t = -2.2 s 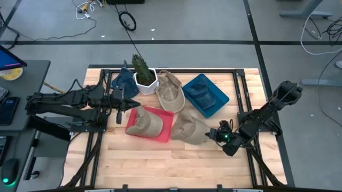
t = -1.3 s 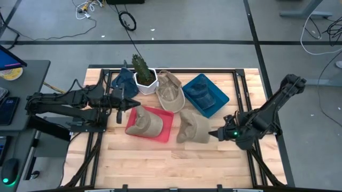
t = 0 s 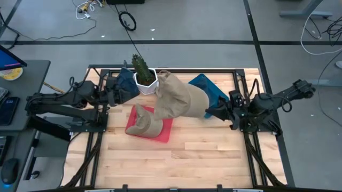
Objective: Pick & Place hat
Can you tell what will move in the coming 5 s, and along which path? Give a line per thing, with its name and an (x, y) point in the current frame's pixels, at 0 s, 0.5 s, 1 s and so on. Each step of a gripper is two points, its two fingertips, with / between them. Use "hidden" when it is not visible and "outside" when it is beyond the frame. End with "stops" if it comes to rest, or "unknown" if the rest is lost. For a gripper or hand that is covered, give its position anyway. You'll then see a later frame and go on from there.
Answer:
beige baseball cap: (180, 98) (175, 101) (170, 100) (167, 98) (164, 96) (155, 99) (146, 101) (143, 104) (149, 110) (156, 116) (153, 117)
robot's left gripper: (140, 93)/(139, 93) (148, 96)/(144, 98) (150, 97)/(146, 99) (149, 97)/(145, 100) (151, 98)/(149, 100) (150, 98)/(150, 99) (147, 97)/(147, 98) (144, 97)/(144, 97) (149, 105)/(149, 105) (155, 111)/(155, 112) (156, 114)/(156, 115)
robot's right gripper: (206, 110)/(206, 110) (201, 113)/(201, 113) (194, 111)/(194, 111) (191, 107)/(191, 107) (191, 107)/(191, 107) (191, 109)/(190, 108) (197, 114)/(193, 109) (209, 112)/(206, 108) stops

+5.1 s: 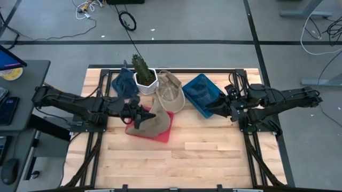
beige baseball cap: (153, 117) (150, 120) (148, 119) stops
robot's left gripper: (155, 114)/(155, 115) (152, 118)/(152, 119) (149, 113)/(149, 113) (143, 115)/(143, 115) (137, 114)/(138, 114) (139, 113)/(140, 113) (144, 111)/(144, 112) (139, 116)/(139, 116) (133, 116)/(134, 117) (134, 121)/(135, 122) (133, 119)/(137, 120)

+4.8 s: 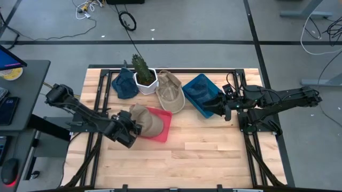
robot's left gripper: (133, 120)/(136, 121) (132, 121)/(140, 124) (132, 118)/(143, 125) (125, 107)/(136, 114) (116, 97)/(125, 102) (116, 95)/(127, 99) (117, 93)/(127, 98) (117, 91)/(127, 97) (117, 89)/(127, 96) (118, 88)/(128, 95) (120, 89)/(130, 95)
robot's right gripper: (204, 108)/(203, 104) (204, 108)/(203, 104) (204, 108)/(203, 104) (204, 108)/(203, 104) (203, 108)/(203, 104) (199, 105)/(200, 102) (187, 106)/(191, 107) (180, 107)/(187, 110) (178, 107)/(185, 112) (178, 106)/(184, 111) (179, 106)/(181, 108)

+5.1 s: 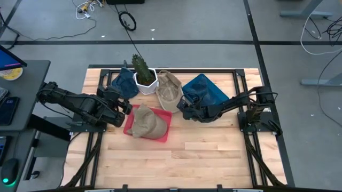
beige baseball cap: (170, 92) (169, 89) (168, 85) (174, 69) (171, 78) (168, 88) (166, 95) (166, 95) (167, 93) (167, 91) (167, 89)
robot's left gripper: (120, 89)/(130, 95) (121, 89)/(131, 96) (121, 89)/(131, 96) (121, 89)/(131, 96) (121, 89)/(131, 96) (123, 86)/(133, 91) (124, 75)/(132, 80) (137, 86)/(138, 96) (152, 79)/(158, 86) (155, 73)/(161, 80) (137, 70)/(141, 76)
robot's right gripper: (180, 106)/(181, 107) (178, 104)/(178, 104) (176, 100)/(176, 100) (183, 88)/(183, 88) (192, 79)/(192, 79) (192, 89)/(192, 89) (191, 93)/(191, 93) (191, 93)/(191, 93) (191, 93)/(191, 93) (191, 91)/(191, 91) (192, 91)/(192, 90)

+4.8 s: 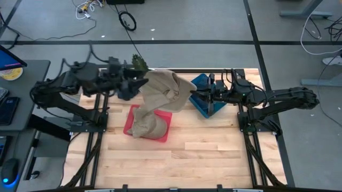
beige baseball cap: (166, 91) (168, 88) (169, 85) (169, 84) (169, 85) (170, 85) (171, 85) (172, 83) (168, 89) (163, 95) (158, 102)
robot's left gripper: (145, 71)/(149, 79) (136, 72)/(140, 76) (137, 72)/(141, 73) (137, 69)/(140, 65) (147, 71)/(149, 64) (153, 73)/(156, 66) (156, 72)/(158, 67) (157, 69)/(157, 69) (157, 70)/(157, 70) (157, 69)/(157, 69) (155, 83)/(155, 84)
robot's right gripper: (191, 91)/(191, 91) (194, 90)/(194, 89) (194, 87)/(194, 86) (201, 74)/(201, 74) (196, 81)/(196, 80) (196, 86)/(196, 86) (196, 86)/(196, 86) (197, 84)/(198, 82) (196, 85)/(202, 76) (190, 103)/(193, 94) (200, 104)/(204, 98)

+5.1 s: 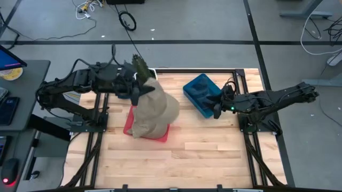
beige baseball cap: (157, 103) (156, 111) (155, 118) (152, 120) (149, 122) stops
robot's left gripper: (154, 87)/(154, 87) (153, 103)/(153, 104) (158, 110)/(158, 110) (157, 113)/(157, 113) (158, 118)/(158, 118) (156, 119)/(156, 119) (147, 118)/(148, 119) (145, 120)/(145, 121) (146, 121)/(147, 121) (145, 121)/(148, 123) (143, 115)/(151, 121)

